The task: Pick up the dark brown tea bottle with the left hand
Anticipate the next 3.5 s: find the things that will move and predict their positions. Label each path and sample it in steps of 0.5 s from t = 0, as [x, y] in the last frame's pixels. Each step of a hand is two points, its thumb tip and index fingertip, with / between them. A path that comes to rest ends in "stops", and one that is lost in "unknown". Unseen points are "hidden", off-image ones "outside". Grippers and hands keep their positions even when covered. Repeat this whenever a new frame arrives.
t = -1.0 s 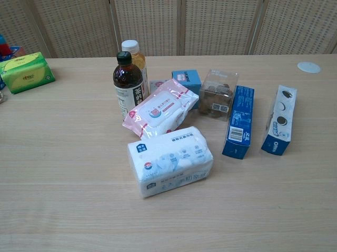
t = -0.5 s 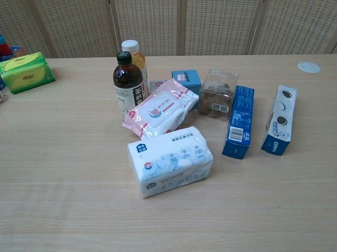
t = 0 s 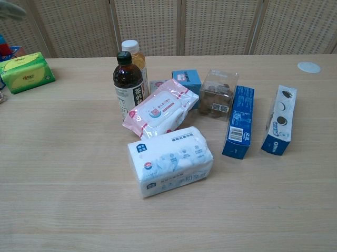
dark brown tea bottle: [130, 91] [130, 91] [130, 91] [130, 91] [128, 92] [126, 89] [132, 56] [136, 27]
amber drink bottle with white cap: [135, 75] [135, 75] [135, 75] [135, 75] [133, 75] [130, 76] [126, 78] [126, 78]
five-fingered robot hand: [0, 79]/[26, 14] [71, 92]/[96, 31] [110, 98]/[133, 42] [127, 103]/[149, 49] [125, 102]/[141, 56] [123, 92]/[132, 61] [128, 58]/[137, 26] [130, 23]/[140, 0]

